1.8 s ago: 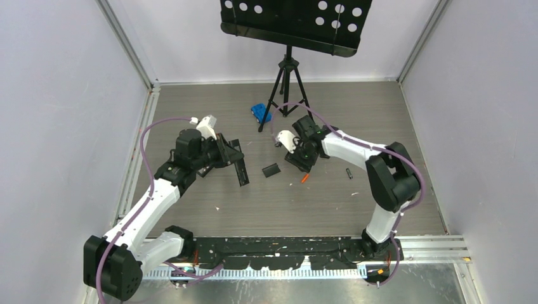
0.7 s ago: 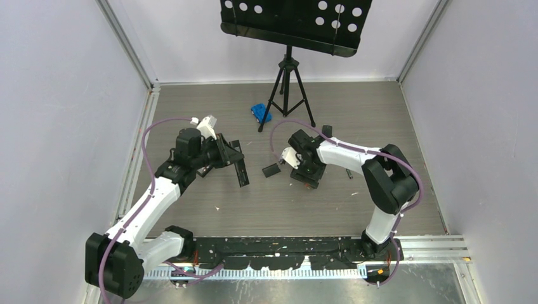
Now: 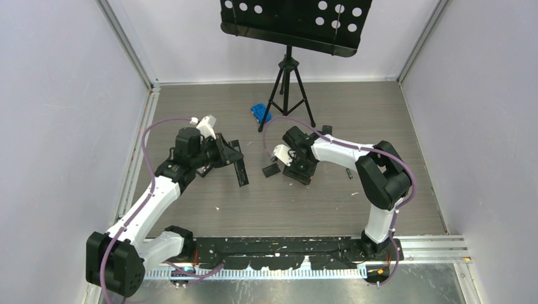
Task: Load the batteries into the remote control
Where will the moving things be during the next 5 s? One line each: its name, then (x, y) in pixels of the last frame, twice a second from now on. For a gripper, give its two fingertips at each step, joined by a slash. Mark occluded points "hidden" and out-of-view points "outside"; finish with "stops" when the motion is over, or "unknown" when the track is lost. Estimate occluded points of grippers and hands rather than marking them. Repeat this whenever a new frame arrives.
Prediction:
black remote control: (240, 162) (240, 162) (245, 152) (250, 142) (252, 140) (252, 141) (253, 142) (253, 143) (253, 141) (251, 135) (250, 130)
orange battery: hidden (306, 173) hidden (253, 157) (255, 155) (259, 155) (257, 156) (257, 156) (256, 154) (256, 148) (256, 143)
robot's left gripper: (240, 155)/(241, 155) (240, 155)/(242, 154) (247, 140)/(249, 140) (252, 131)/(253, 130) (253, 131)/(253, 130) (253, 132)/(254, 131) (254, 133)/(254, 132) (255, 133)/(255, 133) (255, 133)/(255, 132) (251, 123)/(252, 122) (250, 119)/(250, 118)
robot's right gripper: (305, 183)/(308, 172) (302, 171)/(303, 170) (287, 136)/(287, 135) (254, 149)/(255, 149) (257, 146)/(258, 146) (259, 150)/(260, 150) (256, 153)/(257, 153) (255, 156)/(260, 153) (253, 154)/(264, 147) (263, 146)/(277, 150) (258, 133)/(268, 144)

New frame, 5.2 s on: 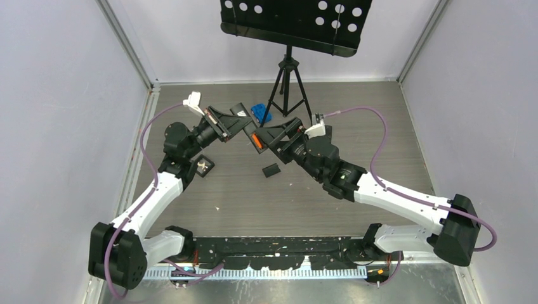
black remote control: (250, 129) (249, 127) (248, 125) (248, 125) (250, 126) (250, 126) (251, 135) (251, 150) (249, 156) (250, 156) (255, 161)
orange battery: (256, 141) (256, 140) (256, 139) (257, 140) (258, 141) (258, 141) (258, 148) (255, 163) (253, 168) (253, 170) (257, 173)
black battery: hidden hidden hidden hidden hidden hidden (349, 173) (349, 173) (349, 173) (346, 175) (318, 166)
robot's left gripper: (250, 119)/(250, 118) (251, 118)/(251, 117) (250, 117)/(250, 116) (251, 116)/(251, 114) (252, 116)/(252, 115) (253, 117)/(253, 116) (254, 120)/(254, 119) (252, 142)/(253, 141) (251, 148)/(252, 147) (251, 149)/(252, 148) (256, 153)/(257, 152)
robot's right gripper: (257, 131)/(267, 142) (252, 126)/(260, 137) (250, 131)/(255, 136) (247, 131)/(252, 135) (256, 129)/(261, 135) (255, 137)/(258, 139) (267, 135)/(276, 140) (330, 147)/(350, 155) (343, 168)/(359, 176) (349, 171)/(350, 172) (323, 161)/(324, 161)

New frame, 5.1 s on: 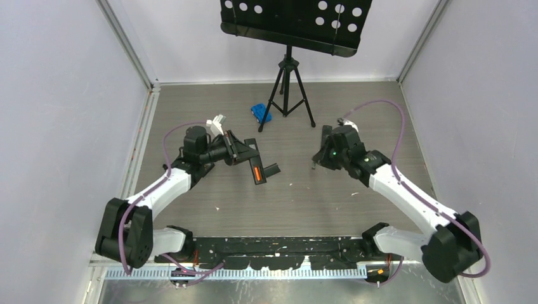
black remote control: (256, 161) (260, 162) (263, 162) (263, 161) (264, 159) (263, 154) stops
orange battery: (257, 174) (261, 174) (264, 174) (264, 172) (265, 172) (265, 162) (264, 157) (263, 156) (264, 159) (262, 164) (261, 167)
black battery: (314, 165) (288, 169) (271, 172) (269, 172) (269, 171) (269, 160) (268, 156) hidden hidden (265, 165) (264, 166)
robot's left gripper: (258, 154)/(259, 153) (266, 155)/(266, 154) (266, 155)/(267, 153) (266, 153)/(267, 152) (266, 152)/(267, 151) (264, 148)/(264, 146) (263, 142)/(262, 140) (263, 142)/(262, 139) (261, 139)/(260, 137) (264, 141)/(264, 140) (264, 144)/(265, 143)
robot's right gripper: (316, 159)/(316, 159) (278, 164)/(279, 164) (270, 166)/(271, 166) (267, 170)/(270, 170) (265, 167)/(271, 167) (274, 156)/(285, 160) (268, 151)/(276, 158) (265, 154)/(269, 158) (263, 154)/(266, 157) (264, 157)/(270, 159) (264, 164)/(265, 163)

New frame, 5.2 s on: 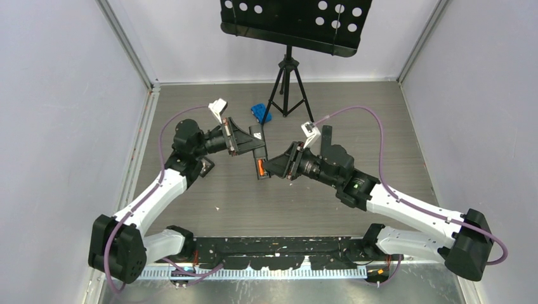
black remote control: (260, 152) (243, 159) (226, 161) (221, 161) (221, 161) (221, 161) (222, 160) (234, 152) (238, 140) (237, 135) (236, 134)
orange battery: (261, 167) (247, 172) (233, 172) (227, 173) (228, 173) (228, 173) (229, 172) (242, 162) (247, 149) (247, 143) (247, 143)
black battery: (264, 166) (249, 170) (235, 171) (230, 171) (230, 171) (231, 171) (232, 171) (244, 160) (250, 146) (250, 141) (250, 140)
black battery cover: hidden (271, 170) (271, 170) (271, 170) (270, 167) (270, 163) (269, 158) (261, 147) (251, 136) (247, 130) (245, 129)
robot's left gripper: (264, 144)/(264, 143) (243, 150)/(244, 149) (222, 154)/(224, 153) (217, 154)/(219, 153) (217, 154)/(219, 153) (217, 155)/(219, 154) (219, 154)/(221, 152) (229, 144)/(231, 143) (238, 131)/(238, 130) (235, 127)/(235, 126) (235, 126)/(234, 124)
robot's right gripper: (263, 164)/(267, 163) (271, 154)/(284, 155) (260, 168)/(267, 167) (263, 173)/(267, 172) (263, 172)/(264, 171) (264, 171)/(264, 171) (263, 159)/(263, 159) (260, 147)/(260, 147) (249, 130)/(249, 130) (248, 123)/(248, 123) (246, 123)/(246, 123)

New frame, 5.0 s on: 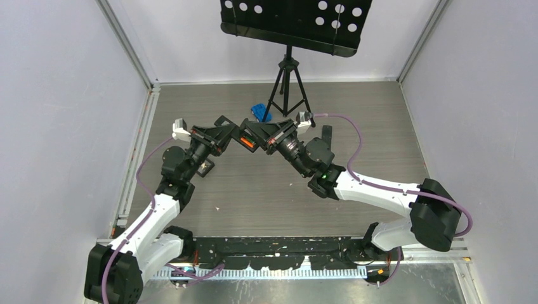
black remote control: (236, 134) (236, 134) (236, 134) (236, 134) (236, 134) (237, 134) (238, 135) (240, 136) (241, 137) (237, 132) (227, 127)
black battery cover: (245, 129) (245, 129) (245, 129) (248, 133) (251, 136) (250, 141) (251, 142) (253, 144) (254, 146) (250, 142) (240, 138)
robot's right gripper: (246, 123)/(246, 123) (246, 124)/(246, 124) (245, 124)/(245, 124) (249, 127)/(249, 129) (253, 133)/(253, 135) (257, 137)/(257, 139) (260, 141)/(260, 144) (261, 144)/(264, 151) (253, 146)/(256, 151) (249, 141)/(250, 144) (237, 139)/(238, 140)

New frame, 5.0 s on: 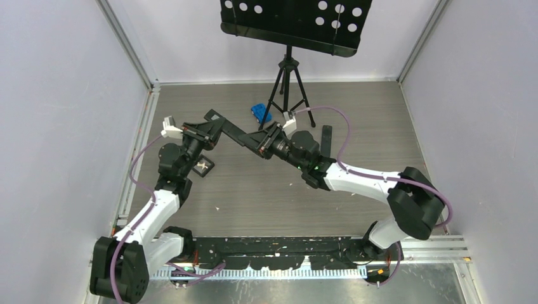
black remote control: (227, 127) (228, 131) (243, 148) (246, 156) (245, 152) (273, 149) (307, 146) (346, 144) stops
black battery cover: (240, 137) (234, 145) (242, 165) (244, 172) (243, 170) (270, 165) (288, 162) hidden hidden hidden hidden
robot's left gripper: (227, 121)/(226, 119) (228, 120)/(228, 118) (248, 138)/(248, 138) (254, 146)/(254, 145) (253, 142)/(253, 142) (251, 145)/(252, 141) (229, 155)/(244, 148) (222, 160)/(240, 154) (221, 162)/(240, 155) (214, 158)/(234, 151) (183, 152)/(208, 150)
robot's right gripper: (238, 139)/(239, 140) (231, 143)/(232, 144) (241, 147)/(245, 151) (247, 154)/(250, 154) (241, 165)/(242, 164) (250, 157)/(252, 157) (315, 155)/(318, 156) (350, 154)/(353, 154) (346, 152)/(353, 152) (340, 142)/(359, 147) (403, 140)/(427, 152)

